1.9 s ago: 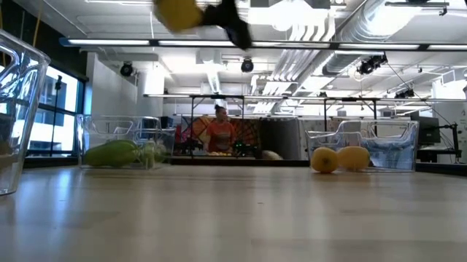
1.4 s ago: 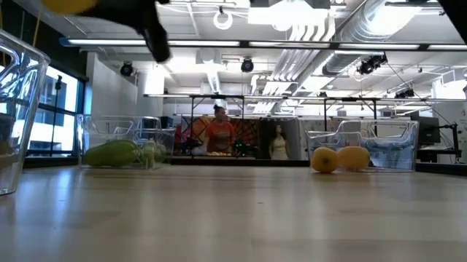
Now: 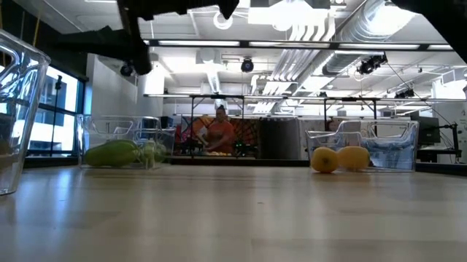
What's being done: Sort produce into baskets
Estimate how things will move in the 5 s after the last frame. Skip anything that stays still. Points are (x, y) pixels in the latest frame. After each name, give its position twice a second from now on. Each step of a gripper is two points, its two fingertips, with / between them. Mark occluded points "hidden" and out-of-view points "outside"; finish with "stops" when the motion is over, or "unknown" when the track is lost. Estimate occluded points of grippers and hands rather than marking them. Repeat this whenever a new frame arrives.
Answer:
yellow lemon: (325, 160) (325, 160) (325, 160) (325, 160) (325, 160) (325, 160) (325, 160) (325, 160) (310, 160) (301, 159) (301, 160)
robot's left gripper: outside outside outside outside outside (161, 7)/outside (160, 14)/outside (158, 18)/outside stops
robot's right gripper: outside/(49, 36) (131, 25)/(158, 64) (214, 103)/(233, 115) (289, 53)/(311, 77) (288, 19)/(312, 42) (276, 100)/(307, 109) (294, 143)/(329, 140) (296, 149)/(330, 144) (286, 159)/(319, 156) (290, 131)/(312, 135) (300, 149)/(308, 148)

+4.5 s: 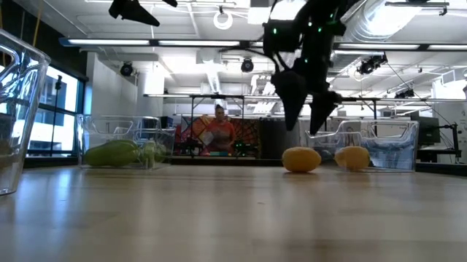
yellow lemon: (301, 159) (301, 160) (298, 154) (268, 122) (182, 50) (126, 6) hidden hidden hidden hidden hidden
robot's left gripper: (158, 18)/outside (160, 18)/outside (158, 16)/outside outside outside outside outside outside outside outside (157, 13)/outside
robot's right gripper: (290, 131)/(312, 135) (300, 149)/(308, 148) (299, 172)/(307, 166) (276, 124)/(280, 126) (174, 52)/(180, 73) outside outside outside outside/(119, 22) (240, 76)/(248, 88) (289, 87)/(275, 97)

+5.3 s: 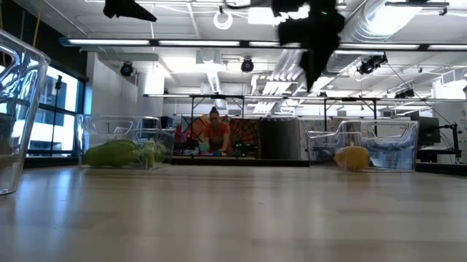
yellow lemon: (353, 158) (353, 158) (353, 158) (354, 158) (355, 158) (333, 116) (253, 58) hidden hidden hidden hidden
robot's left gripper: (155, 13)/outside (151, 10)/outside (152, 10)/outside (153, 10)/outside (154, 8)/outside outside outside outside outside outside outside
robot's right gripper: (314, 82)/(308, 93) (340, 110)/(357, 111) (344, 142)/(355, 143) (345, 153)/(353, 155) (348, 154)/(354, 155) (334, 113)/(338, 114) (257, 56)/(259, 64) outside/(123, 2) outside outside outside/(137, 3)

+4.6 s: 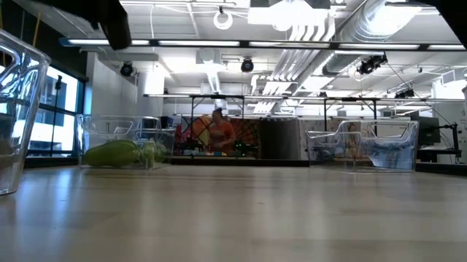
robot's left gripper: outside outside (131, 30)/outside (122, 70)/(112, 24) (122, 74)/(112, 31) stops
robot's right gripper: outside outside/(180, 11) outside/(274, 4) outside/(307, 16) outside/(307, 34) (348, 35)/(328, 71) (355, 113)/(345, 139) (379, 69)/(359, 102) (392, 22)/(363, 60) (376, 59)/(357, 75) (376, 59)/(357, 75)

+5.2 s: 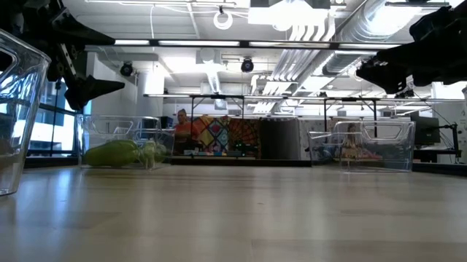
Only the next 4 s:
robot's left gripper: (122, 77)/(112, 34) (122, 77)/(112, 34) (122, 66)/(106, 29) stops

